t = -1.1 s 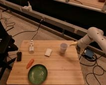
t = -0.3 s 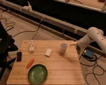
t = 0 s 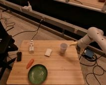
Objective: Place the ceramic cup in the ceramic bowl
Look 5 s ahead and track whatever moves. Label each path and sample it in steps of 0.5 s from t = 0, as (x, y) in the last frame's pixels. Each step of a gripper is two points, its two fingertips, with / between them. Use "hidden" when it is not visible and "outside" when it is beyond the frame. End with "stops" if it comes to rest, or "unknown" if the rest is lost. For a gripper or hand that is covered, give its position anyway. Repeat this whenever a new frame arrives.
pale grey cup: (64, 48) (64, 48) (64, 48) (64, 48) (64, 48) (64, 48) (64, 48) (63, 48) (62, 47) (60, 46) (55, 52)
robot's right gripper: (71, 48)/(80, 55) (71, 48)/(80, 55) (71, 48)/(80, 55) (71, 45)/(80, 52) (67, 44)/(76, 50) (67, 44)/(76, 50) (64, 46)/(73, 52) (64, 49)/(69, 53) (66, 48)/(67, 48) (65, 46)/(65, 47) (61, 51)/(62, 52)

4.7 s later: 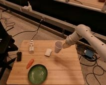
pale grey cup: (58, 47) (53, 55) (53, 56) (51, 58) (44, 63) (37, 71) (32, 72) (33, 73) (34, 73) (36, 72) (37, 72)
robot's right gripper: (63, 48)/(64, 48) (59, 55)/(60, 55) (59, 56)/(60, 56) (56, 57)/(57, 57) (50, 62)/(50, 62) (42, 69)/(43, 69) (38, 70)/(39, 70) (38, 71)/(39, 70) (38, 71)/(40, 70) (37, 71)/(46, 68) (37, 69)/(48, 67)

